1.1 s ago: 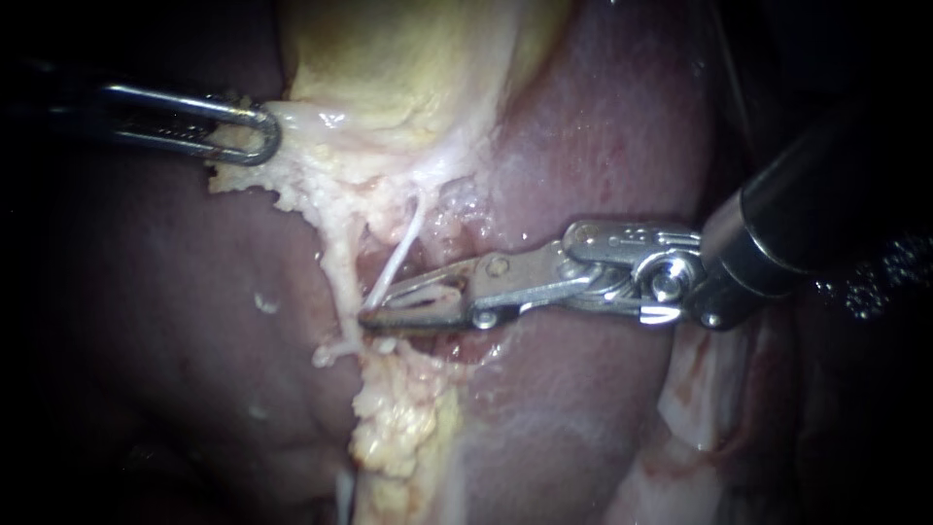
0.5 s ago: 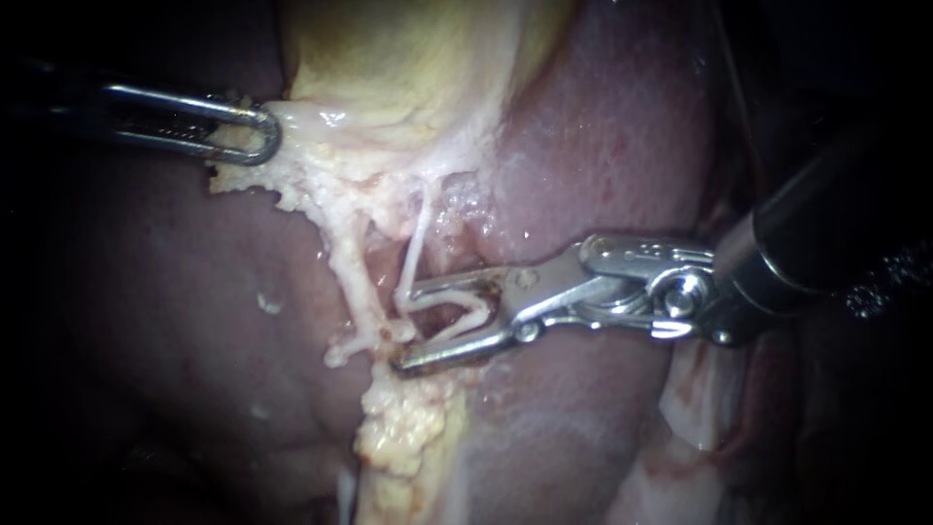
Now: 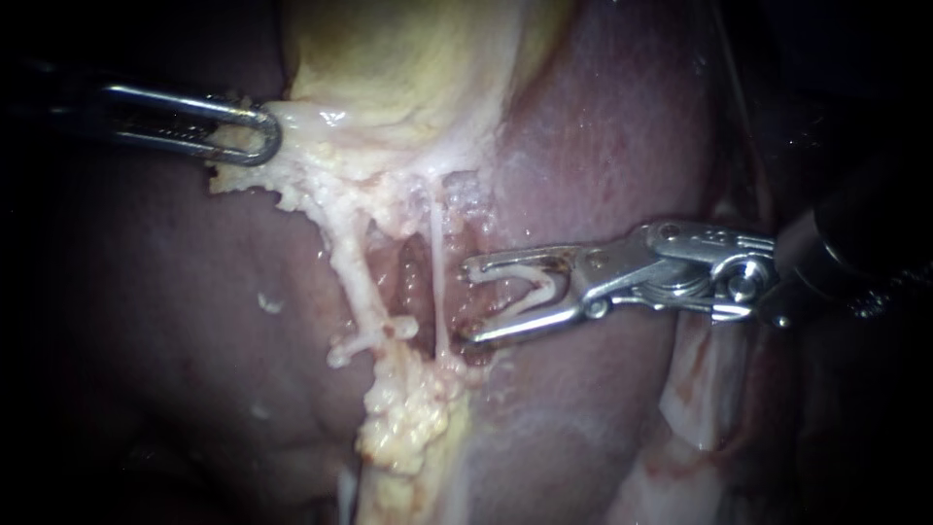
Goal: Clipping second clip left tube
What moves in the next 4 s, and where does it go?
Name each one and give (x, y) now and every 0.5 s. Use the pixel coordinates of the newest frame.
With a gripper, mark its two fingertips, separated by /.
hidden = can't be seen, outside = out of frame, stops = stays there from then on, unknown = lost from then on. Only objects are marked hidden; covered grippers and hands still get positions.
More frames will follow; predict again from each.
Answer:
white surgical clip: (512, 295) (518, 306) (480, 309) (455, 310) (421, 318) (381, 323) (365, 354) (362, 385) (363, 394)
thick white tube (cystic duct): (360, 289) (360, 289) (360, 289) (360, 289) (356, 289) (348, 288) (345, 300) (346, 316) (347, 324)
thin white tube (cystic artery): (439, 268) (439, 268) (439, 268) (437, 268) (434, 268) (430, 267) (434, 275) (437, 284) (437, 287)
right gripper: (464, 268)/(459, 338) (469, 277)/(472, 359) (429, 284)/(435, 358) (407, 287)/(409, 356) (377, 296)/(373, 366) (336, 300)/(333, 369) (311, 330)/(318, 400) (302, 365)/(314, 430) (302, 379)/(313, 437)

